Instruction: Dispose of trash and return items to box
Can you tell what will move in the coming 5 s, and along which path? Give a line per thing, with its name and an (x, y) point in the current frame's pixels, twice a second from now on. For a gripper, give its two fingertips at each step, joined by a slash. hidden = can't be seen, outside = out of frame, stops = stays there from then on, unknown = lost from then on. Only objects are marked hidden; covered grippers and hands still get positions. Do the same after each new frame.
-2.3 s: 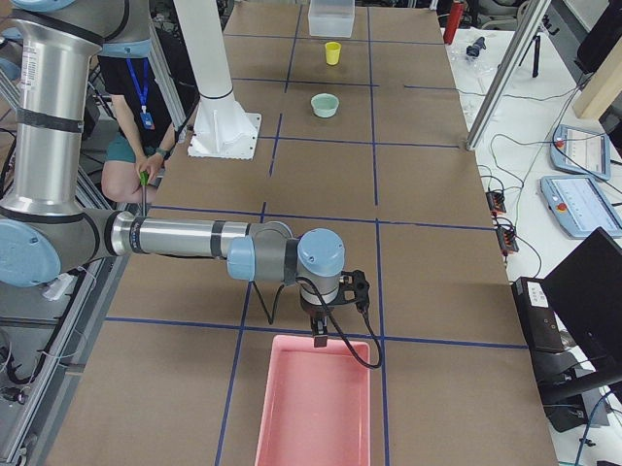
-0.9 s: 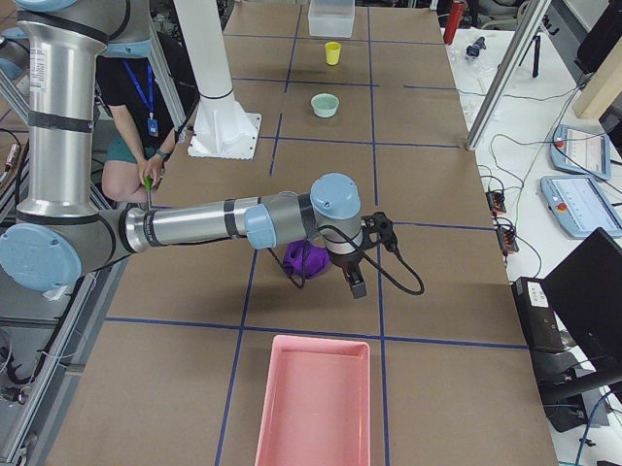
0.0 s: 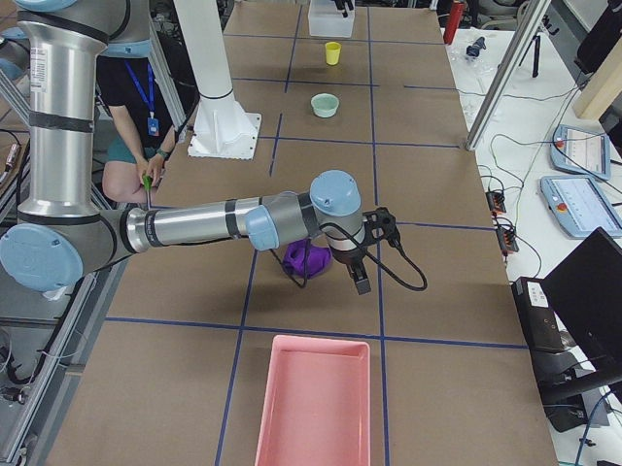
yellow cup: (332, 53) (332, 53) (333, 53) (334, 52) (335, 41) (335, 18) (334, 2) (332, 4) (327, 10) (322, 16) (319, 21)
right gripper: (364, 293)/(363, 288) (363, 294)/(361, 290) (363, 295)/(361, 290) (363, 295)/(361, 290) (362, 295)/(360, 290) (362, 294)/(360, 289) (362, 293)/(360, 288) (362, 293)/(360, 288) (362, 291)/(360, 286) (362, 288)/(361, 283) (361, 275)/(360, 270)
left gripper: (345, 16)/(352, 10) (340, 32)/(345, 28) (337, 42)/(340, 39) (335, 43)/(338, 40) (334, 44)/(337, 41) outside outside outside outside outside (328, 7)/(330, 5)

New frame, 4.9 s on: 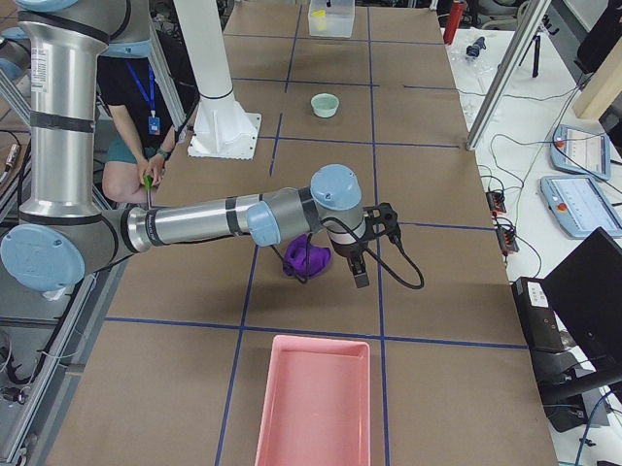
purple cloth: (306, 258) (306, 258) (306, 259) (306, 259) (308, 260) (317, 264) (326, 269) (328, 294) (325, 341) (321, 387) (320, 397)
right gripper: (363, 286)/(362, 282) (358, 239)/(357, 234) (341, 246)/(340, 240) (323, 258)/(322, 251) (311, 267)/(310, 259) (321, 264)/(321, 257) (331, 260)/(332, 255) (340, 276)/(342, 272) (349, 312)/(348, 307) (357, 348)/(355, 342) (362, 348)/(361, 343)

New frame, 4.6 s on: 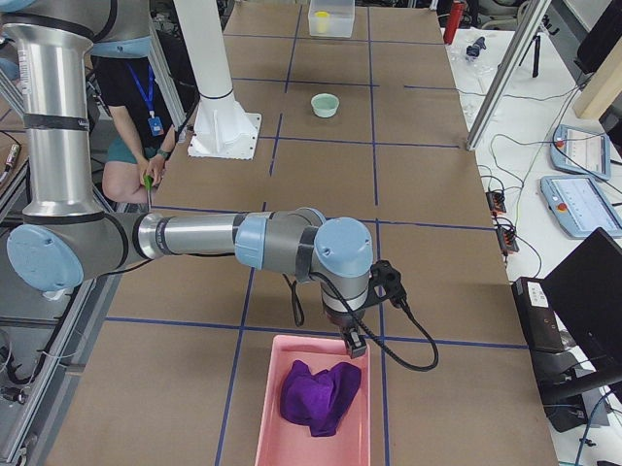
pale green bowl: (325, 105) (325, 105) (325, 105) (325, 105) (325, 105) (325, 103) (330, 88) (342, 48) (350, 24) hidden hidden
right gripper: (359, 355)/(357, 349) (364, 346)/(362, 341) (368, 337)/(366, 332) (373, 328)/(371, 323) (372, 329)/(370, 324) (370, 331)/(368, 326) (368, 332)/(366, 327) (367, 332)/(365, 327) (365, 332)/(364, 328) stops
left gripper: outside outside outside (331, 87)/(334, 84) (322, 97)/(325, 94) (318, 101)/(321, 98) (326, 82)/(329, 80) (342, 42)/(345, 39) (352, 17)/(355, 15) outside outside

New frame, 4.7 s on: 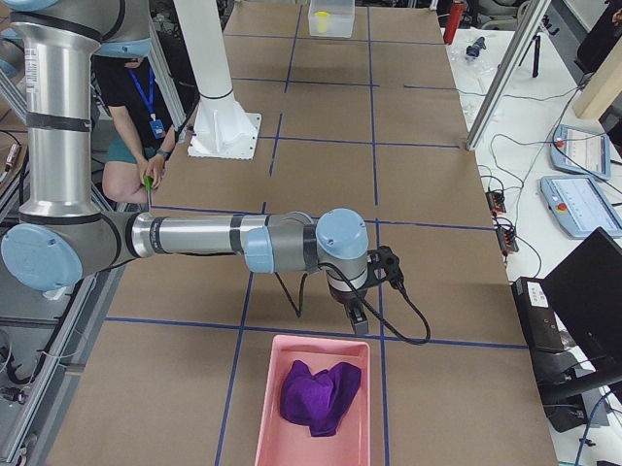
right gripper: (362, 334)/(361, 329) (362, 334)/(361, 329) (362, 333)/(361, 328) (363, 333)/(362, 328) (361, 332)/(360, 327) (343, 339)/(343, 334) (329, 340)/(329, 335) (325, 333)/(325, 328) stops

